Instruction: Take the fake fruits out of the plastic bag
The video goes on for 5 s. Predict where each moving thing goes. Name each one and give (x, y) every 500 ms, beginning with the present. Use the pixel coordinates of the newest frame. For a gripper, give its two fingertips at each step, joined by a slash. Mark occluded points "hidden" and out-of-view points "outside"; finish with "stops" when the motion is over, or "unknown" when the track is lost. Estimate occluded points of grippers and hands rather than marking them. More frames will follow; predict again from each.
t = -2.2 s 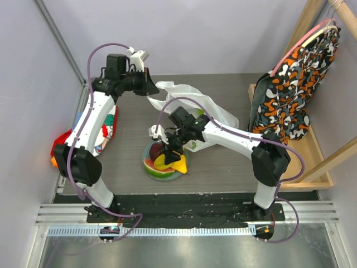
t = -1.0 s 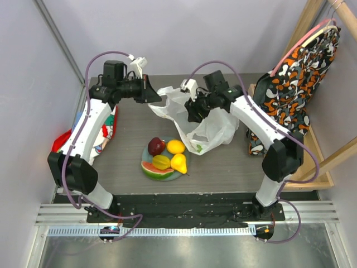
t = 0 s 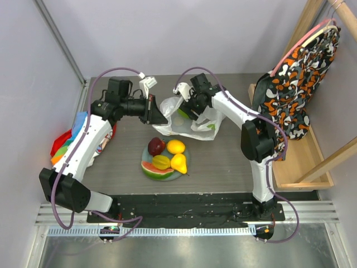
white plastic bag: (189, 118) (187, 118) (182, 115) (181, 114) (178, 110) (178, 105) (201, 105) (210, 124) (208, 128) (202, 127) (198, 117)
brown longan bunch: hidden hidden hidden (180, 112) (182, 111) (185, 107) (202, 105) (208, 119) hidden hidden hidden
green fruit: (184, 113) (177, 114) (174, 116) (174, 115) (173, 115) (173, 113) (190, 111) (197, 119) (196, 119) (197, 119) hidden
robot's left gripper: (167, 121)/(168, 121) (171, 124)/(171, 124) (172, 124)/(172, 124) (171, 122)/(171, 122) (169, 123)/(169, 123) (169, 105)/(169, 105) (181, 106)/(181, 107) (186, 120)/(186, 120) (185, 123)/(186, 123) (187, 130)/(187, 130) (198, 116)/(198, 116)
robot's right gripper: (190, 118)/(197, 107) (179, 118)/(187, 106) (177, 120)/(186, 108) (191, 118)/(195, 102) (196, 134)/(196, 120) (197, 81)/(197, 81) (223, 102)/(224, 102) (207, 110)/(216, 99) (193, 125)/(201, 118) (187, 118)/(201, 114) (202, 117)/(218, 114)

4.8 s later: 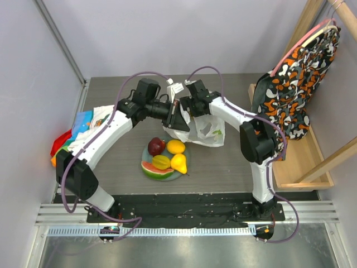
white plastic bag: (196, 125) (205, 119) (215, 132) (214, 139) (217, 147) (223, 156) (227, 160) (227, 161) (224, 153) (217, 140) (210, 132)
brown longan bunch: hidden hidden (216, 127) (213, 131) (215, 137) (223, 148) (226, 154) (226, 155) hidden hidden hidden
robot's left gripper: (190, 129)/(190, 129) (195, 125)/(195, 126) (189, 147)/(189, 148) (191, 147)/(191, 148) (190, 147)/(190, 147) (184, 162)/(184, 162) (202, 138)/(202, 138) (205, 130)/(205, 130) (203, 137)/(204, 137) (206, 147)/(206, 147) (208, 151)/(208, 151)
robot's right gripper: (187, 117)/(202, 113) (226, 128)/(243, 127) (246, 139)/(267, 135) (238, 148)/(254, 138) (251, 153)/(251, 153) (264, 165)/(276, 147) (232, 146)/(234, 139) (206, 158)/(208, 154) (203, 146)/(213, 141) (206, 141)/(221, 140) (198, 134)/(211, 132)

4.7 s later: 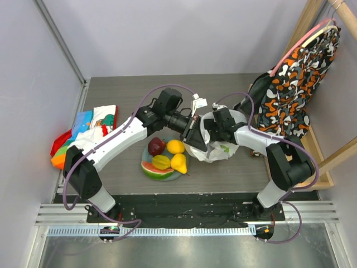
white plastic bag: (215, 136) (208, 129) (202, 123) (206, 126) (211, 128) (200, 124) (186, 119) (198, 118) (216, 119) (215, 127) (211, 133)
brown longan bunch: hidden hidden hidden hidden hidden hidden hidden hidden (218, 120) (215, 136) (211, 140)
green fruit: hidden hidden hidden hidden hidden hidden hidden hidden (203, 125) (204, 135) (199, 131)
robot's left gripper: (207, 150)/(207, 150) (209, 151)/(210, 151) (211, 148)/(211, 148) (199, 138)/(199, 138) (195, 143)/(196, 144) (205, 146)/(205, 146) (222, 141)/(222, 141) (217, 137)/(217, 137) (195, 139)/(195, 139) (192, 128)/(193, 128) (175, 104)/(186, 115)
robot's right gripper: (205, 138)/(220, 137) (193, 133)/(206, 131) (195, 129)/(195, 129) (208, 127)/(209, 127) (193, 141)/(202, 137) (178, 123)/(194, 120) (172, 117)/(178, 116) (189, 116)/(190, 116) (220, 118)/(221, 118) (218, 140)/(219, 139) (218, 147)/(219, 146)

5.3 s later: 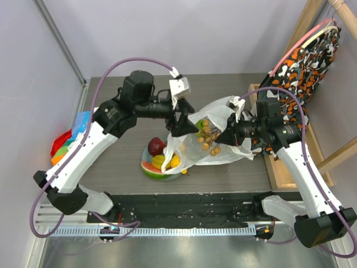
white plastic bag: (210, 137) (210, 137) (211, 137) (219, 135) (221, 133) (221, 130) stops
brown longan bunch: (210, 138) (211, 139) (211, 137) (200, 130) (163, 132) (160, 148) (156, 145) (155, 149) (156, 150) (148, 152) (145, 153)
robot's left gripper: (194, 111)/(199, 128) (201, 128)/(206, 139) (204, 133)/(206, 136) (198, 127)/(199, 128) (153, 136)/(153, 137) (152, 146)/(152, 147) (149, 146)/(149, 146) (148, 152)/(149, 153) (145, 155)/(148, 157) (137, 155)/(143, 160) (136, 155)/(144, 158)
robot's right gripper: (216, 139)/(217, 139) (215, 137)/(216, 136) (215, 138)/(215, 137) (214, 141)/(227, 133) (218, 129)/(234, 126) (219, 126)/(235, 124) (219, 129)/(235, 127) (219, 128)/(234, 126) (218, 128)/(234, 126) (218, 124)/(233, 122) (217, 124)/(232, 122)

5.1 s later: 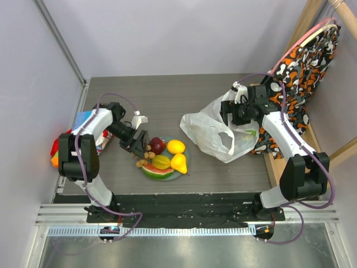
brown longan bunch: (144, 154) (147, 150) (149, 140) (151, 149) (150, 152) (149, 152) (159, 153) (166, 156) (164, 156) (161, 154) (161, 154)
watermelon slice: (157, 170) (159, 173) (159, 173) (159, 173) (159, 174) (158, 175) (158, 177) (157, 185) (158, 190) (158, 190) hidden
robot's left gripper: (136, 155)/(144, 158) (142, 157)/(142, 157) (142, 149)/(142, 149) (143, 158)/(144, 160) (142, 156)/(148, 160) (141, 157)/(141, 157) (153, 159)/(153, 159) (156, 157)/(160, 165) (140, 148)/(146, 163) (145, 173)/(137, 192) (155, 190)/(148, 200)

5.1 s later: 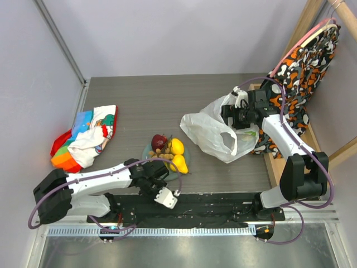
white plastic bag: (221, 129) (221, 129) (221, 129) (221, 130) (221, 129) (222, 129) (225, 129) (226, 131) (224, 132) (218, 133) (214, 133)
watermelon slice: hidden (158, 181) (159, 171) (161, 174) (161, 178) (157, 185) (156, 188) stops
robot's left gripper: (154, 193)/(153, 195) (150, 183)/(148, 188) (154, 173)/(153, 178) (157, 172)/(155, 178) (156, 165)/(153, 183) (151, 155)/(154, 177) (197, 114)/(206, 136) (217, 131)/(227, 144) (225, 143)/(235, 156) (205, 135)/(206, 136) (185, 130)/(185, 131)
robot's right gripper: (217, 128)/(232, 127) (217, 129)/(231, 128) (218, 132)/(232, 130) (218, 133)/(232, 132) (218, 133)/(232, 132) (218, 126)/(233, 124) (225, 118)/(242, 114) (229, 118)/(247, 113) (230, 122)/(247, 117) (228, 132)/(233, 130) (206, 130)/(209, 129)

